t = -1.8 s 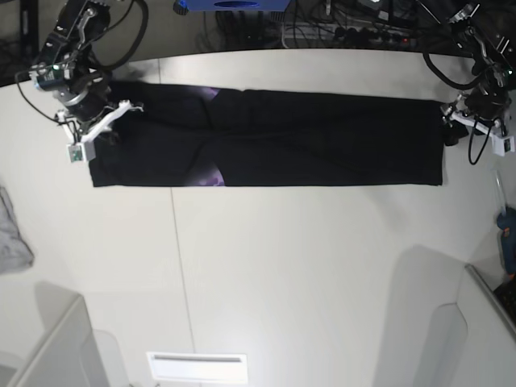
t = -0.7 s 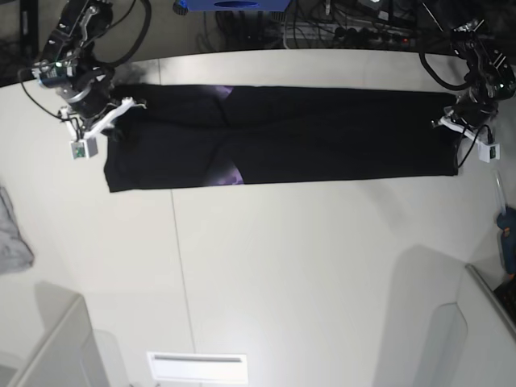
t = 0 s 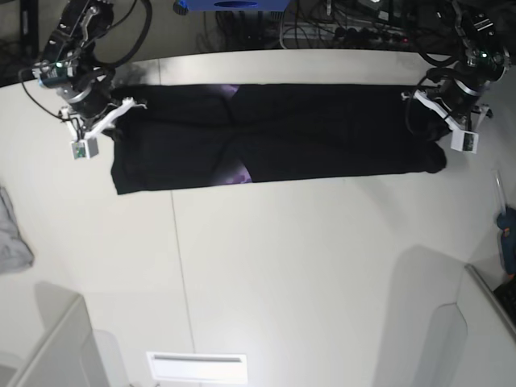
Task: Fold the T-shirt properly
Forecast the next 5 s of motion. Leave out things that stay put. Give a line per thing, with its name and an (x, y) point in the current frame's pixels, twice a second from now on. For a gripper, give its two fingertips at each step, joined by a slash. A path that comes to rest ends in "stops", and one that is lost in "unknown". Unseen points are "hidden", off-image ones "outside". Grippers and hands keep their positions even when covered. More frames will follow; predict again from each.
black T-shirt with sun print: (277, 134) (255, 135) (245, 135) (239, 135) stops
robot's left gripper: (427, 141)/(424, 140) (357, 146)/(354, 145) (304, 153)/(301, 152) (274, 150)/(271, 149) (273, 149)/(270, 148) (283, 152)/(259, 145) (278, 163)/(270, 160) (384, 146)/(384, 146) (396, 131)/(395, 131) (370, 137)/(370, 137) (369, 138)/(369, 137)
robot's right gripper: (122, 146)/(122, 146) (125, 144)/(124, 144) (124, 145)/(124, 145) (123, 145)/(122, 145) (123, 145)/(123, 145) (123, 145)/(123, 145) (122, 148)/(121, 148) (119, 159)/(93, 154) (127, 160)/(105, 151) (140, 156)/(120, 148) (146, 154)/(134, 149)

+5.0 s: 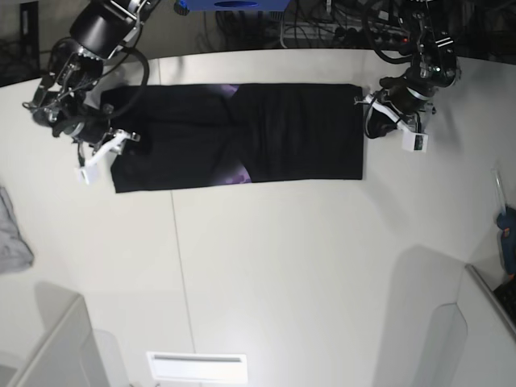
black T-shirt with sun print: (237, 135) (217, 136) (193, 143) (189, 148) (203, 148) (217, 149) (224, 149) (228, 149) (229, 149) stops
robot's left gripper: (369, 138)/(369, 137) (327, 142)/(327, 142) (282, 149)/(282, 149) (269, 163)/(269, 163) (270, 160)/(270, 160) (269, 155)/(269, 155) (269, 157)/(269, 157) (279, 157)/(279, 157) (288, 154)/(287, 154) (358, 137)/(358, 137) (400, 127)/(400, 127)
robot's right gripper: (146, 154)/(134, 149) (126, 153)/(124, 152) (111, 168)/(109, 168) (119, 175)/(116, 175) (167, 179)/(164, 179) (197, 177)/(194, 177) (229, 180)/(226, 180) (237, 173)/(234, 173) (236, 179)/(233, 179) (237, 181)/(234, 181) (243, 180)/(240, 180)

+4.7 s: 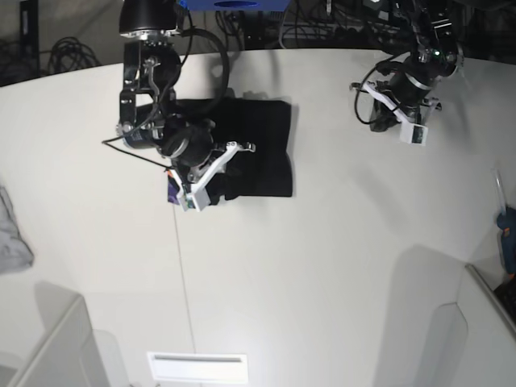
black T-shirt with sun print: (229, 149) (234, 150) (239, 150) (239, 150) (239, 150) (240, 150) (245, 150) (247, 149) stops
robot's left gripper: (374, 130)/(374, 130) (401, 127)/(401, 127) (401, 127)/(401, 127) (402, 123)/(402, 123) (402, 123)/(402, 123) (405, 124)/(405, 124) (405, 121)/(405, 121) (405, 120)/(405, 120) (404, 122)/(404, 122) (404, 122)/(404, 122) (386, 153)/(362, 146)
robot's right gripper: (239, 178)/(236, 178) (243, 185)/(240, 185) (264, 174)/(261, 174) (263, 176)/(260, 176) (268, 179)/(250, 175) (298, 173)/(276, 171) (339, 172)/(316, 176) (318, 193)/(306, 197) (237, 196)/(237, 196) (293, 185)/(292, 185) (223, 181)/(223, 181)

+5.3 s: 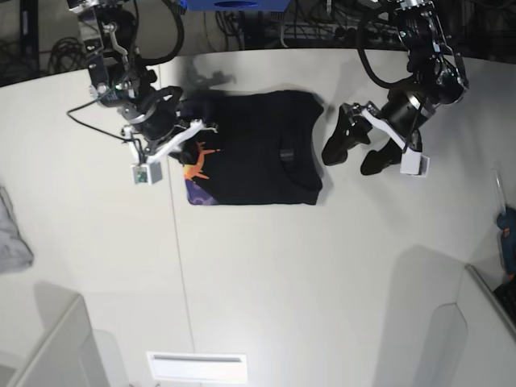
black T-shirt with sun print: (251, 149) (251, 149) (248, 151) (250, 146) (254, 142) (259, 138) (261, 137) (255, 145) (253, 148) (254, 150) (255, 152)
robot's left gripper: (360, 173)/(327, 162) (313, 161)/(283, 162) (285, 164)/(262, 164) (276, 155)/(271, 155) (277, 146)/(272, 143) (274, 157)/(271, 151) (264, 166)/(264, 160) (254, 168)/(254, 162) (252, 172)/(251, 165) (250, 169)/(250, 162) (249, 196)/(251, 166)
robot's right gripper: (193, 169)/(193, 169) (165, 166)/(165, 166) (142, 164)/(141, 164) (132, 166)/(132, 166) (136, 160)/(136, 160) (136, 143)/(136, 143) (131, 122)/(131, 122) (138, 111)/(138, 111) stops

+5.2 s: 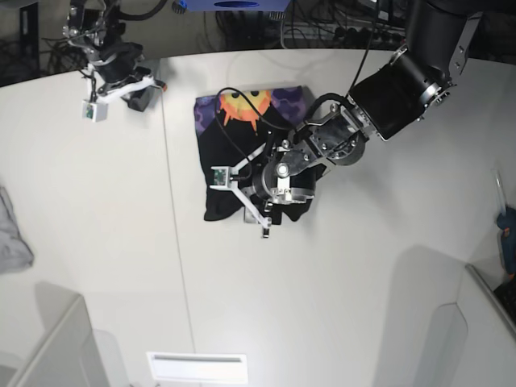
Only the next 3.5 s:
robot's left gripper: (250, 200)/(252, 169) (242, 236)/(241, 201) (312, 210)/(312, 210) (315, 105)/(315, 105) (320, 25)/(320, 25) outside outside outside
robot's right gripper: (138, 114)/(138, 114) (139, 114)/(138, 114) (132, 111)/(132, 111) (140, 76)/(140, 76) (138, 13)/(138, 13) outside outside outside

